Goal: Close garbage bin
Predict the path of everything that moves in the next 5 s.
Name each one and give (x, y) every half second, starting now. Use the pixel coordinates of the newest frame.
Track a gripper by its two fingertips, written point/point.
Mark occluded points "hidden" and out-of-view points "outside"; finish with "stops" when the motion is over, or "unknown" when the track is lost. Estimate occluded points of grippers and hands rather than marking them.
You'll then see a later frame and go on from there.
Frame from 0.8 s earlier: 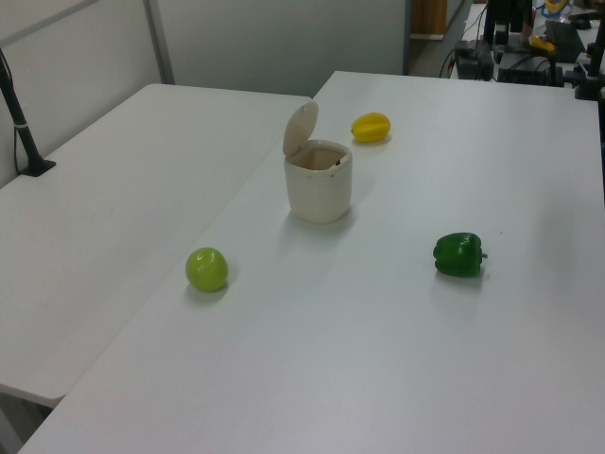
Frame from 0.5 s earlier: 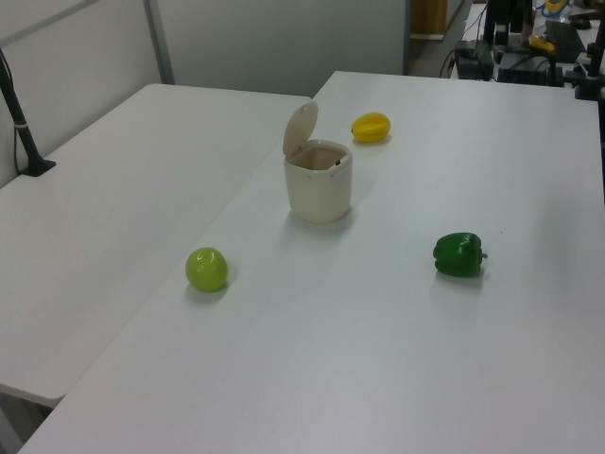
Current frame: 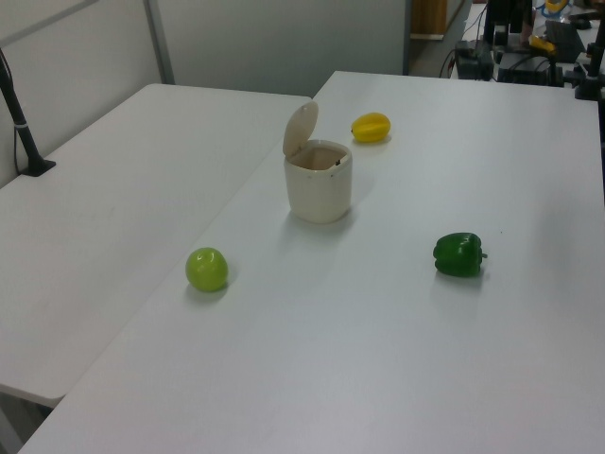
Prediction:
gripper: (517, 32)/(502, 44) (514, 36)/(500, 49) (507, 44)/(494, 57) (500, 55)/(491, 61) (492, 64)/(492, 64) (454, 68)/(454, 68) (409, 57)/(409, 57) (352, 56)/(351, 56) (319, 51)/(319, 51) (304, 70)/(304, 70) (300, 85)/(300, 85)

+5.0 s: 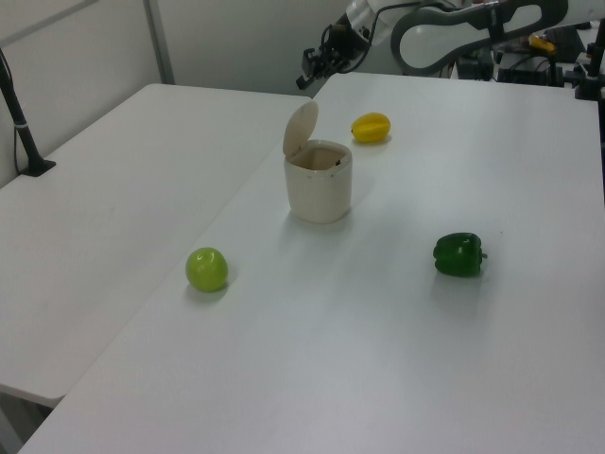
small white lidded garbage bin: (317, 170) (317, 171) (318, 176) (319, 180) stops
gripper: (300, 85)/(300, 85) (301, 98)/(301, 98) (321, 125)/(320, 125) (337, 143)/(336, 143) (339, 153)/(339, 153) (338, 154)/(338, 155) (337, 158)/(336, 158) (336, 157)/(336, 158) (351, 120)/(350, 121) (428, 96)/(418, 101) (495, 70)/(475, 83)

